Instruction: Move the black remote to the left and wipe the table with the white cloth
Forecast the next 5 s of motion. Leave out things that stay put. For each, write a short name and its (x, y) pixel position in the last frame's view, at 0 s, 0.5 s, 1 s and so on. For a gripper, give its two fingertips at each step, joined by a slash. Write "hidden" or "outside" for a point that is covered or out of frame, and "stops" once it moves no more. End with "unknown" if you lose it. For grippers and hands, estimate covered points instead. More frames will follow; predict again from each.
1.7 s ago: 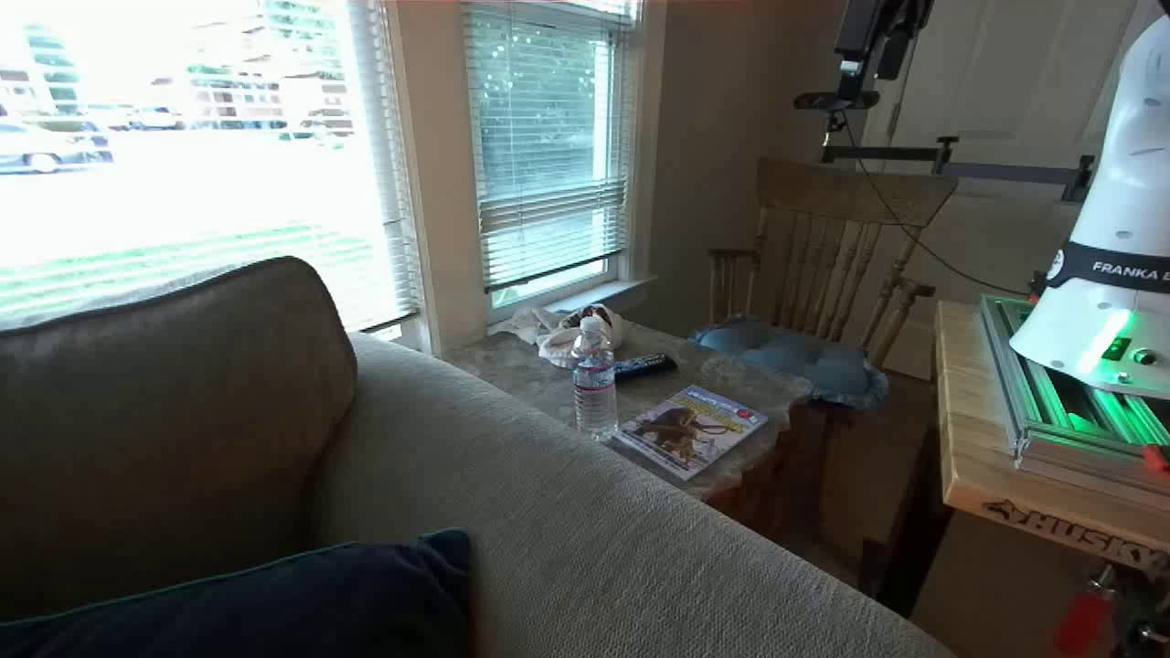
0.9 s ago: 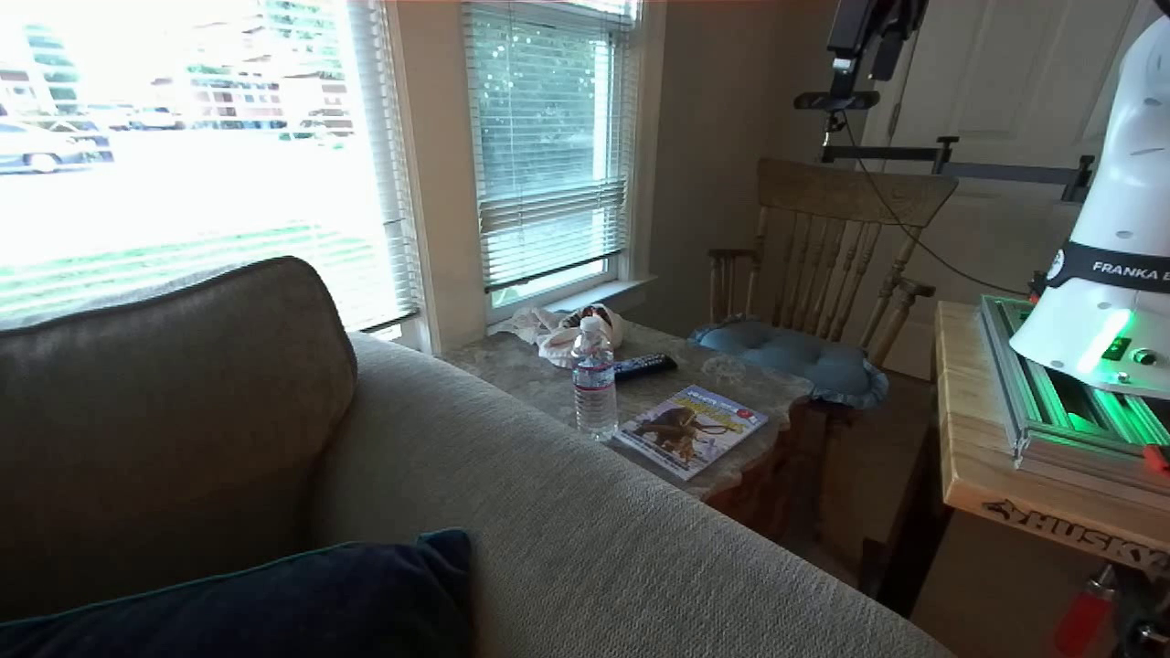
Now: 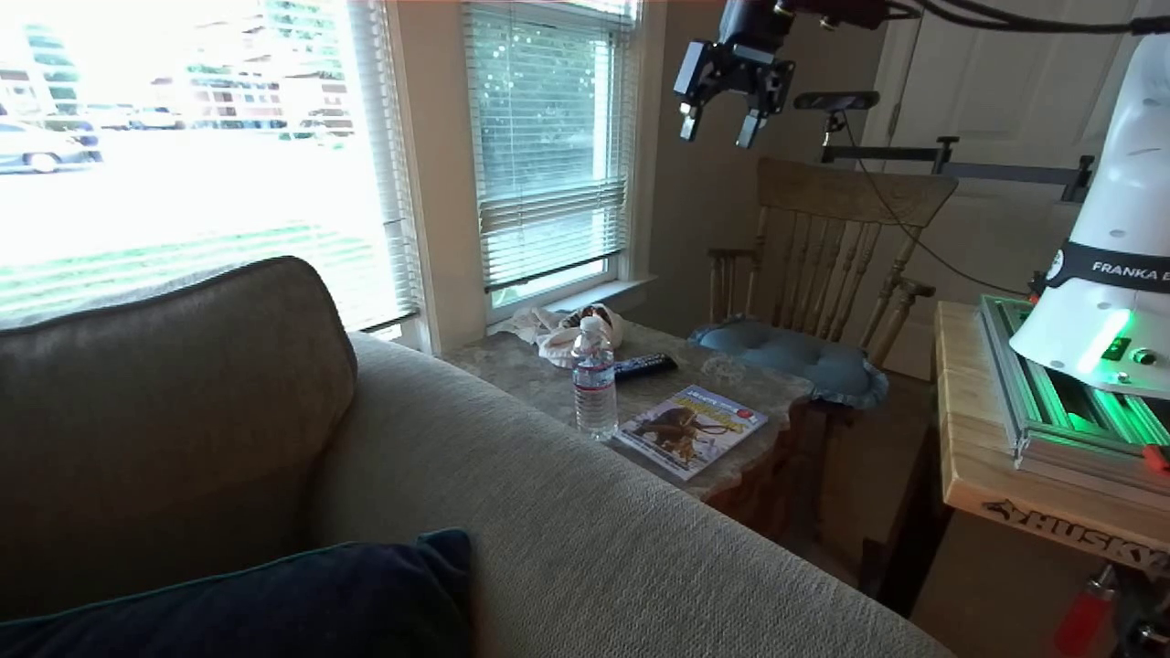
gripper: (739, 146)/(687, 139) (715, 155)/(660, 146) (715, 179)/(667, 179) (690, 209)/(659, 225) (685, 211)/(656, 229) (685, 211)/(657, 229) (652, 212)/(638, 227) (636, 242)/(640, 259) (628, 242)/(630, 261) (623, 247)/(628, 268) (611, 267)/(624, 290)

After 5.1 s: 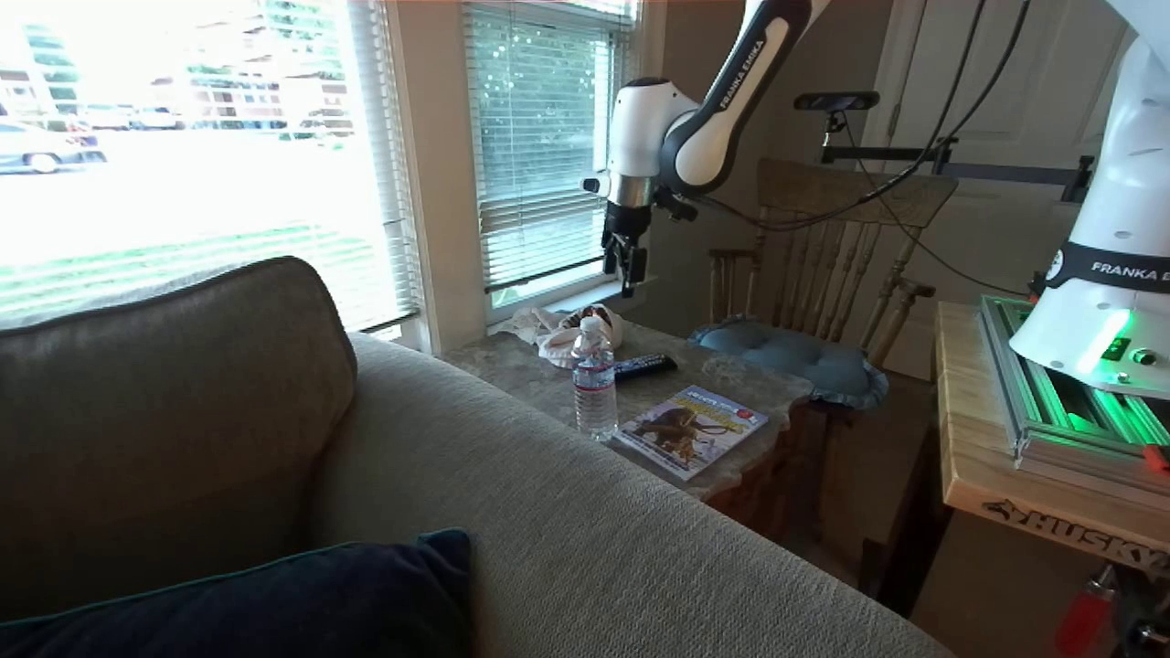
black remote: (627, 371) (627, 371) (627, 371) (627, 371) (627, 371) (627, 371) (627, 371) (627, 371) (621, 371) (595, 363) (567, 351)
gripper: (609, 273)/(625, 296) (611, 294)/(633, 315) (615, 313)/(639, 334) (610, 313)/(634, 333) (612, 315)/(635, 336) (621, 340)/(646, 359) (620, 355)/(645, 375) (619, 368)/(636, 383) (618, 371)/(632, 383) (590, 368)/(604, 381) (555, 347)/(568, 361)

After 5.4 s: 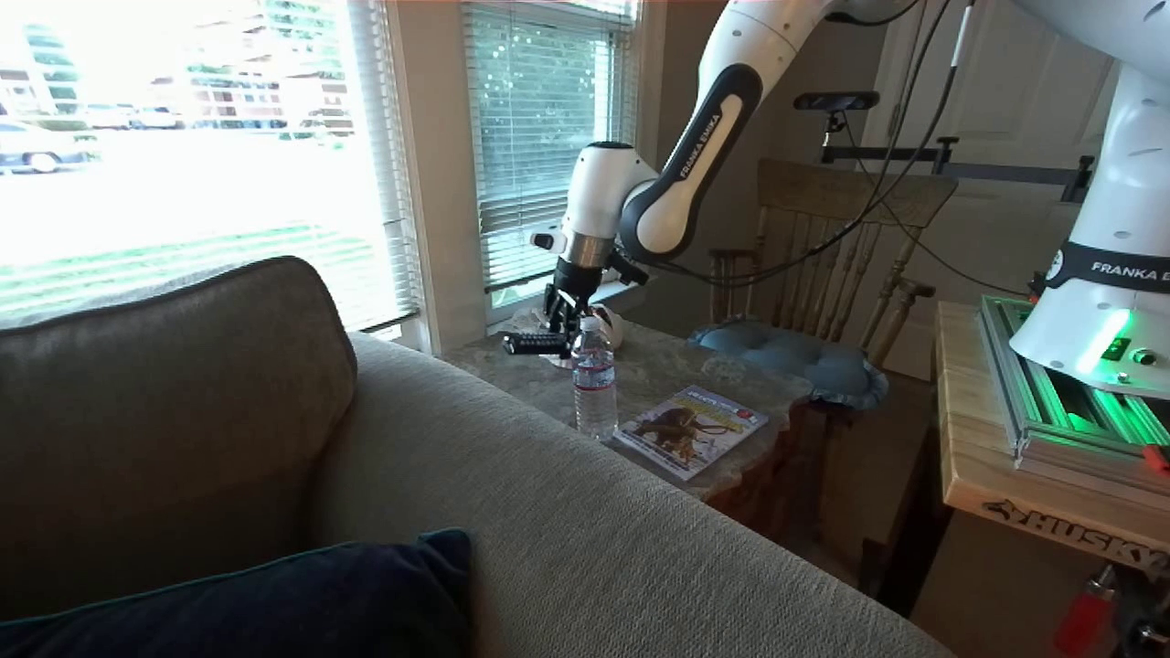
black remote: (558, 344) (557, 344) (548, 344) (538, 350) (530, 356) (527, 367) (528, 383) (528, 391) stops
gripper: (552, 344)/(564, 358) (553, 343)/(564, 357) (548, 343)/(550, 358) (539, 350)/(531, 365) (538, 357)/(525, 370) (535, 366)/(518, 379) (534, 381)/(517, 393) (533, 385)/(515, 397) (535, 375)/(505, 395) (519, 354)/(488, 373) (523, 311)/(503, 333)

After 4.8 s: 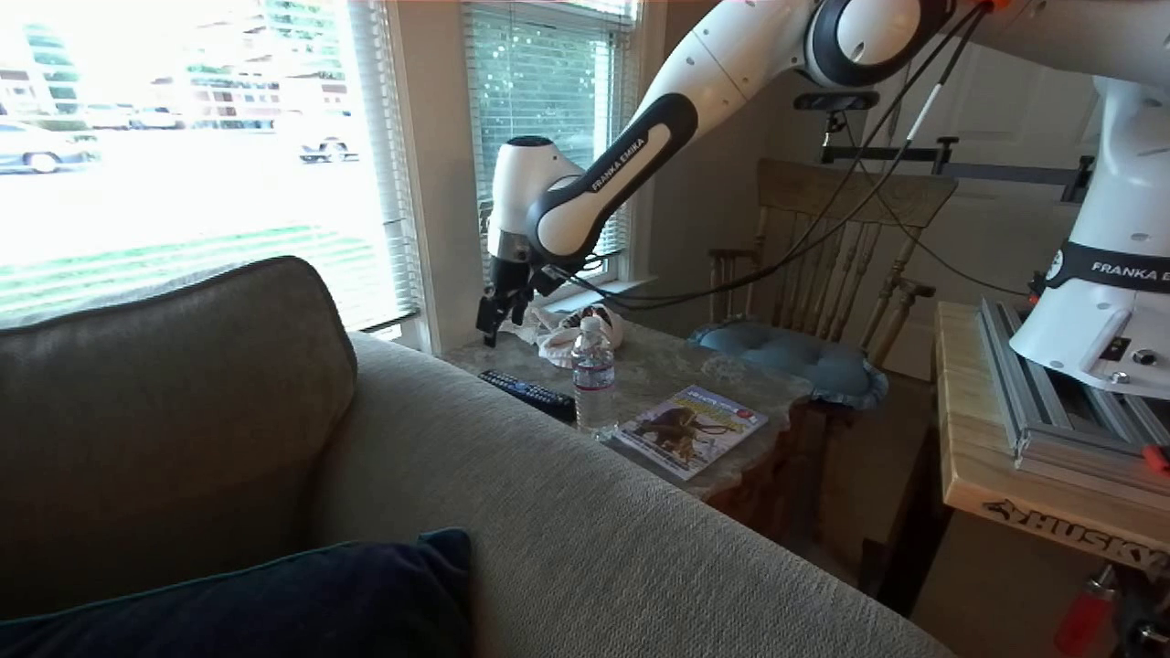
gripper: (515, 326)/(490, 346) (547, 295)/(531, 315) (582, 290)/(567, 312) (592, 301)/(575, 324) (589, 314)/(574, 338) (583, 330)/(576, 343) (574, 345)/(573, 347) (567, 349)/(565, 351) (568, 336)/(567, 338) (573, 309)/(572, 311) (587, 288)/(586, 289)

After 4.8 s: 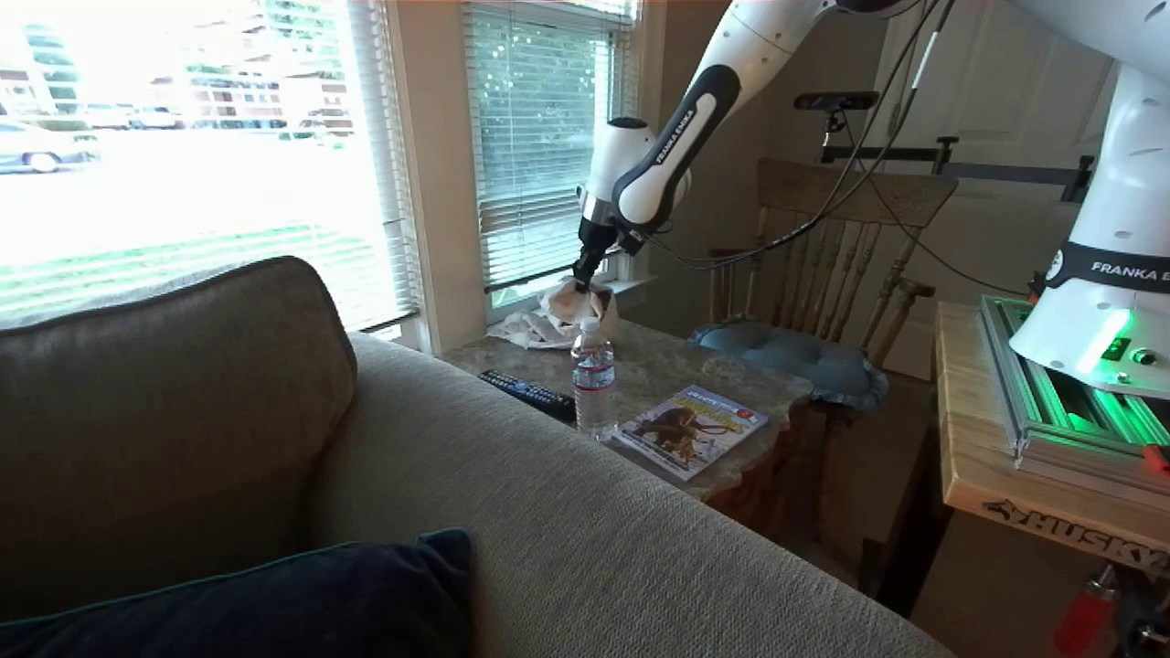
white cloth: (563, 318) (572, 326) (574, 342) (574, 351) (574, 355) (573, 345) (572, 338) (555, 350) (552, 356) (577, 343) (580, 344)
gripper: (581, 290)/(580, 292) (596, 304)/(594, 305) (613, 357)/(612, 359) (617, 366)/(617, 368) (627, 369)/(627, 371) (619, 337)/(618, 339) (620, 338)/(619, 340) (600, 352)/(599, 354) (592, 359)/(591, 361) (624, 343)/(624, 345) (634, 340)/(633, 343)

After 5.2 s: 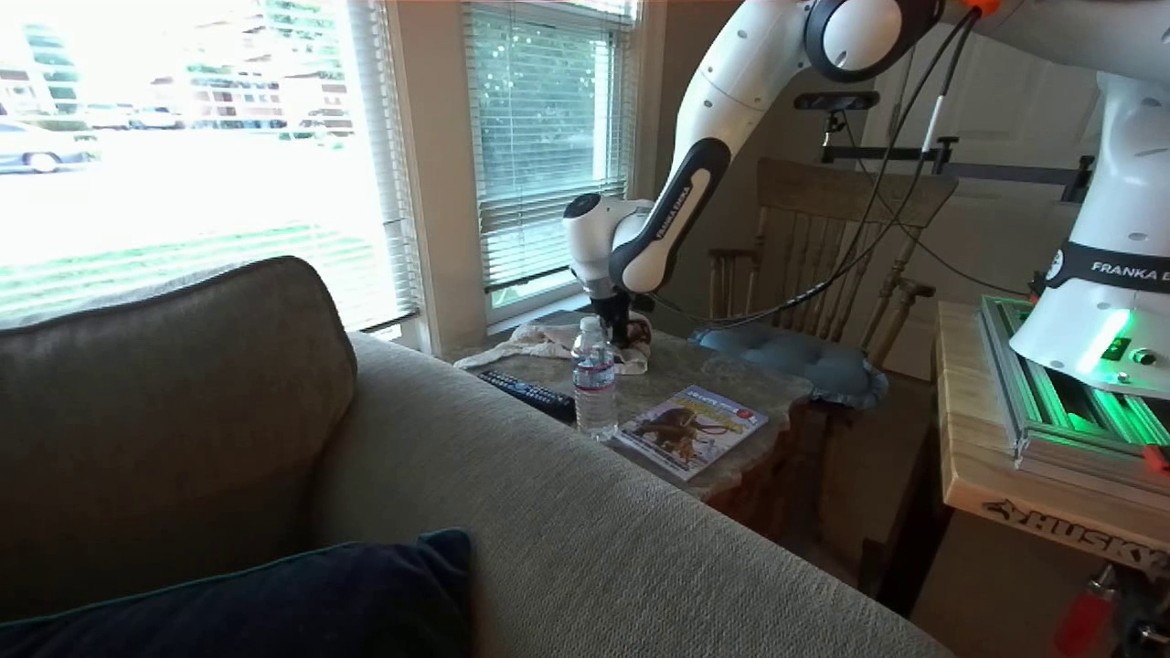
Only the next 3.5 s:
gripper: (625, 346)/(624, 348) (616, 352)/(616, 354) (639, 340)/(638, 342) (631, 347)/(630, 349) (613, 364)/(613, 366) (612, 362)/(612, 368) (605, 331)/(599, 351) (601, 289)/(589, 312)

